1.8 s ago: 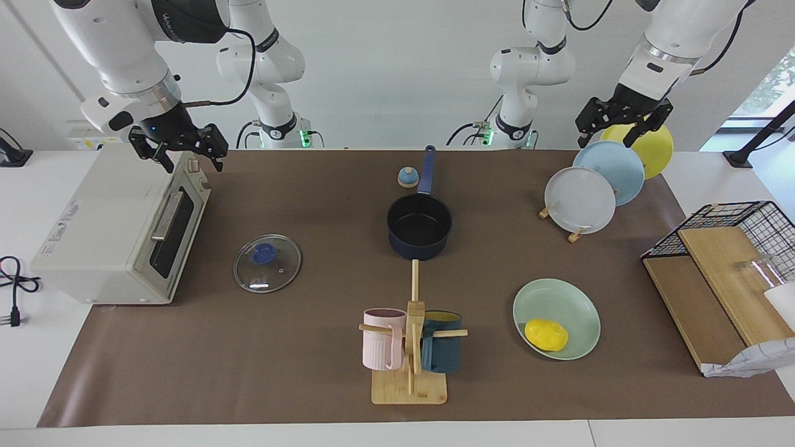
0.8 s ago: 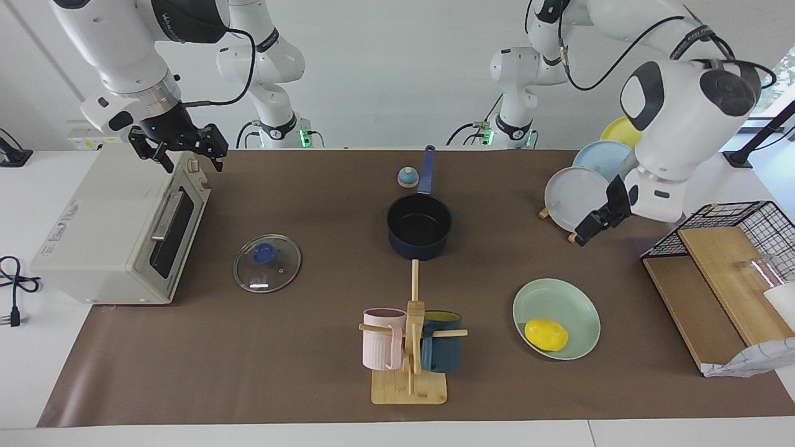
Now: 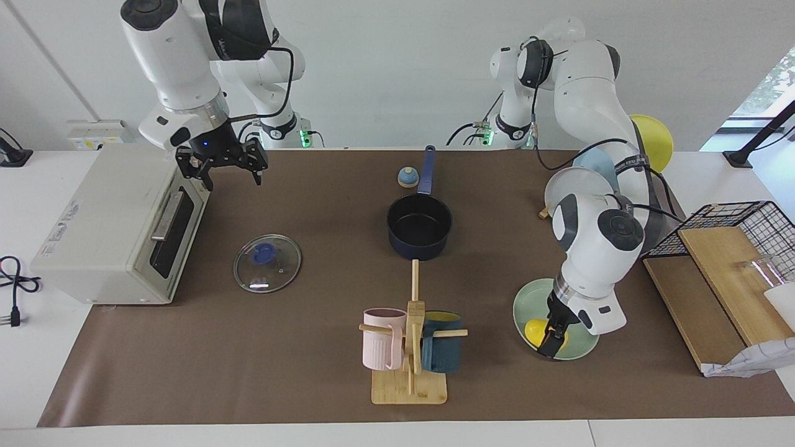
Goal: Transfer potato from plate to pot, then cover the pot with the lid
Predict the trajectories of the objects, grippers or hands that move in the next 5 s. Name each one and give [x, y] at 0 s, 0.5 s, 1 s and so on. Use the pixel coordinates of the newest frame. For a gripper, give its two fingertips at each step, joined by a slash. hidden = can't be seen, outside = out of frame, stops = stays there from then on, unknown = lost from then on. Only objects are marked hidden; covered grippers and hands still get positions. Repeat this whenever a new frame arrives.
yellow potato: [545, 334] [545, 334] [546, 334] [547, 335] [552, 331] [536, 304] [489, 256] [452, 222] [439, 222] [426, 222] [422, 224]
robot's left gripper: [544, 352]/[553, 320] [548, 354]/[554, 323] [547, 352]/[554, 321] [542, 348]/[548, 323] [545, 347]/[550, 326] [560, 302]/[567, 280] [467, 229]/[488, 216] [427, 228]/[450, 222] [418, 223]/[441, 220] [412, 221]/[434, 219] [408, 226]/[430, 223]
robot's right gripper: [214, 189]/[258, 183] [245, 243]/[284, 233] [255, 262]/[291, 249] [248, 270]/[281, 257] [250, 268]/[283, 255] [251, 266]/[283, 255] [253, 266]/[282, 256] [257, 263]/[279, 255] [255, 261]/[278, 253] [256, 259]/[279, 251] [262, 257]/[285, 250]

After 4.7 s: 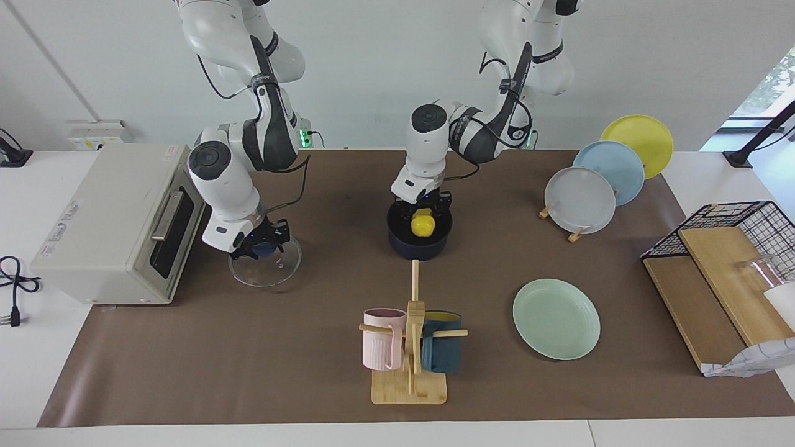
glass lid with blue knob: [265, 258] [271, 257] [274, 256] [305, 244] [360, 223] [397, 213] [413, 211] [418, 214] stops
robot's left gripper: [409, 223]/[432, 221] [408, 226]/[430, 224] [411, 217]/[444, 213] [480, 193]/[519, 189] [568, 163]/[611, 162] [595, 148]/[638, 148] [596, 150]/[639, 149] stops
robot's right gripper: [258, 258]/[280, 250] [264, 257]/[286, 250] [267, 256]/[290, 248] [291, 246]/[313, 240] [352, 220]/[376, 217] [399, 206]/[421, 206] [407, 208]/[429, 208] [412, 210]/[434, 210] stops

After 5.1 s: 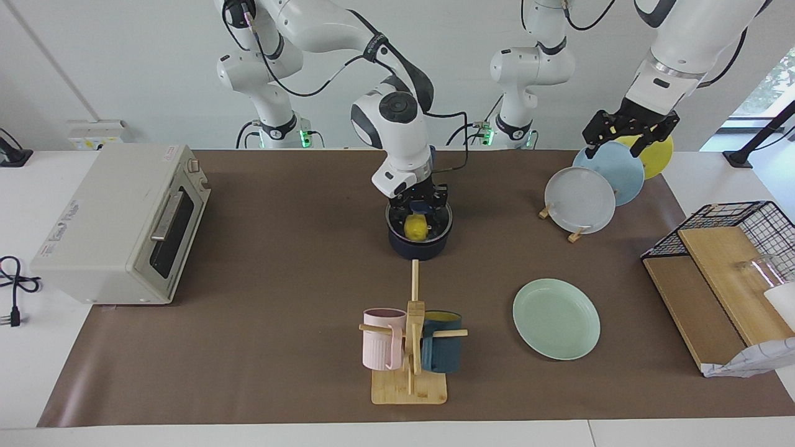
robot's right gripper: [412, 215]/[433, 214] [413, 217]/[434, 216] [413, 217]/[434, 216] [414, 218]/[436, 216] [414, 219]/[435, 217] [414, 219]/[435, 217] [411, 219]/[436, 217] [379, 223]/[415, 219] [308, 208]/[349, 204] [211, 174]/[256, 169] [184, 164]/[231, 163]

